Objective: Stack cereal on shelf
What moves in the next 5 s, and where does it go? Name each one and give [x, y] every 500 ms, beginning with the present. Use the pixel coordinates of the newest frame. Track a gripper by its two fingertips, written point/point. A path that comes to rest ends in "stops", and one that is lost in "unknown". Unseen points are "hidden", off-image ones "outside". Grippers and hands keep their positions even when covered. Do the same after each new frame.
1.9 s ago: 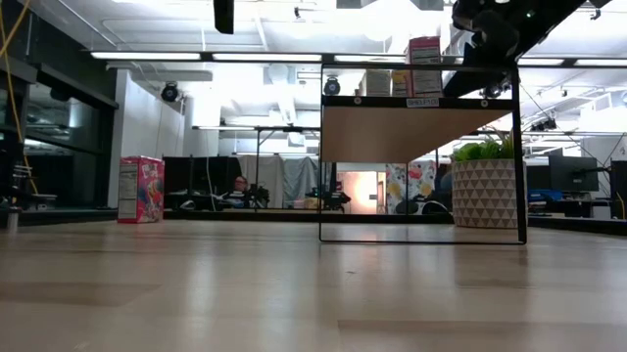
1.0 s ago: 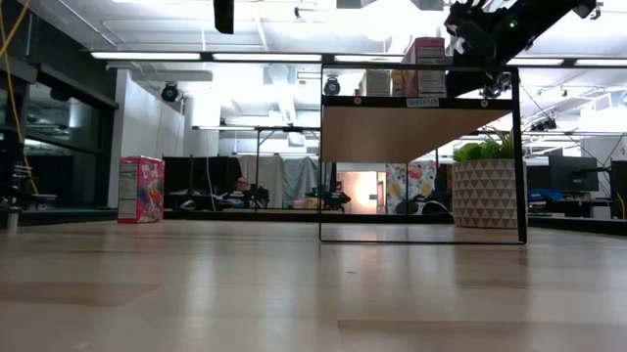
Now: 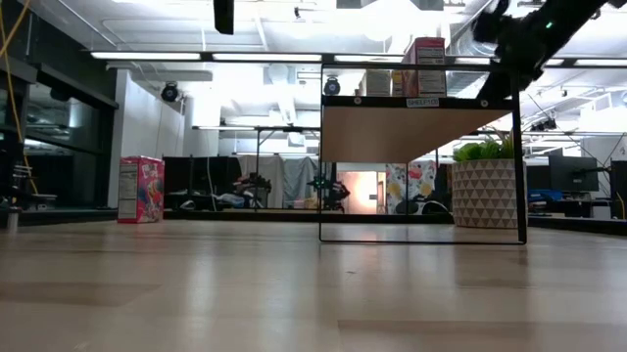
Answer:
colorful pink cereal box: [141, 190] [141, 190] [141, 190] [141, 190] [141, 190] [141, 190] [141, 190] [141, 190] [230, 93] [331, 31] [363, 56]
robot's left gripper: outside outside [236, 59]/[248, 62] [186, 103]/[208, 101] [137, 134]/[163, 138] [125, 154]/[151, 158] [128, 172]/[155, 174] [134, 172]/[150, 173] [217, 87]/[227, 79] [314, 14]/[322, 4] [357, 53]/[365, 49]
robot's right gripper: [468, 115]/[468, 115] [472, 7]/[472, 7] [462, 30]/[462, 30] [459, 52]/[459, 52] [466, 66]/[466, 66] [466, 67]/[466, 67] [467, 67]/[467, 67] [468, 70]/[468, 70] [469, 71]/[469, 71] stops

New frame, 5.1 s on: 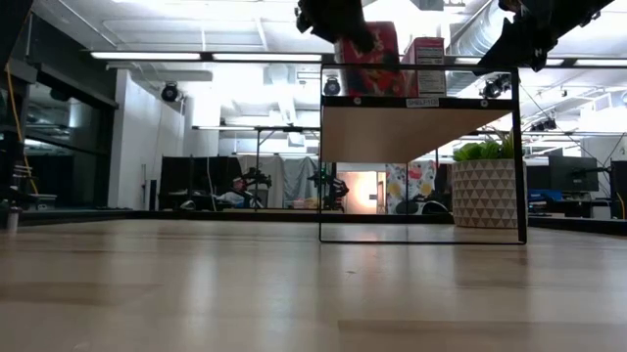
colorful pink cereal box: [369, 61] [371, 63] [372, 65] [372, 67] [370, 67] [370, 67] [368, 69] [366, 70] [370, 70] [376, 70] [381, 70]
robot's left gripper: [358, 55]/[366, 51] [360, 55]/[372, 49] [363, 45]/[375, 38] [351, 9]/outside [360, 24]/[361, 23] [378, 61]/[378, 61] [358, 86]/[358, 86] [343, 105]/[343, 105] [341, 115]/[341, 115] [353, 108]/[353, 108] [362, 98]/[362, 98]
robot's right gripper: [471, 74]/[471, 74] [471, 74]/[471, 74] [471, 74]/[472, 74] [467, 84]/[467, 84] [504, 74]/[504, 74] [517, 58]/[517, 58] [509, 60]/[509, 60] stops

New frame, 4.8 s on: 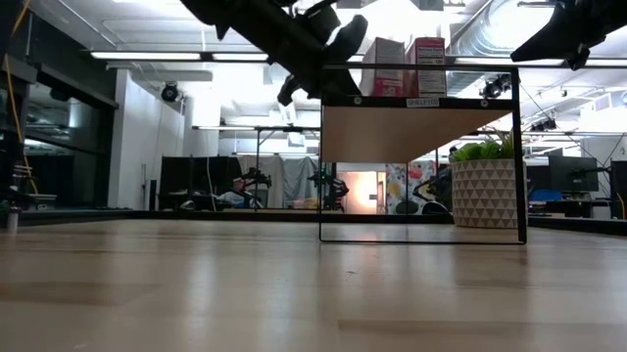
robot's left gripper: [360, 102]/[360, 102] [358, 102]/[358, 102] [364, 98]/[364, 98] [370, 96]/[370, 96] [366, 99]/[366, 99] [331, 20]/[331, 20] [248, 48]/[248, 48] [188, 72]/[188, 72] [174, 70]/[174, 70] [156, 74]/[156, 74] [158, 82]/[158, 82]
robot's right gripper: [509, 60]/[509, 60] [509, 60]/[509, 60] [509, 60]/[509, 60] [509, 60]/[509, 60] [509, 60]/[509, 60] [509, 60]/[509, 60] [509, 60]/[509, 60] [509, 57]/[509, 57] [510, 52]/[510, 52] [510, 51]/[510, 51] [534, 21]/[534, 21]

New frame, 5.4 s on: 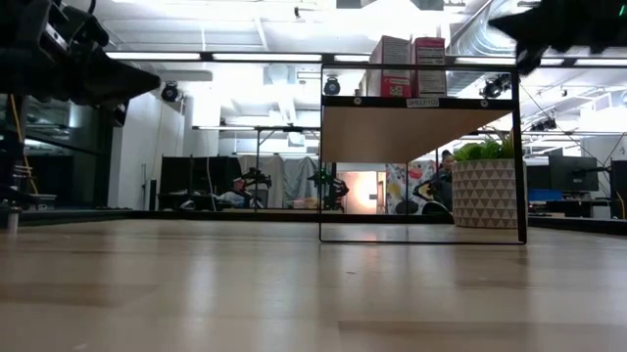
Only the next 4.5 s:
robot's right gripper: [491, 18]/[491, 18] [471, 90]/[471, 90] [471, 128]/[471, 128] stops

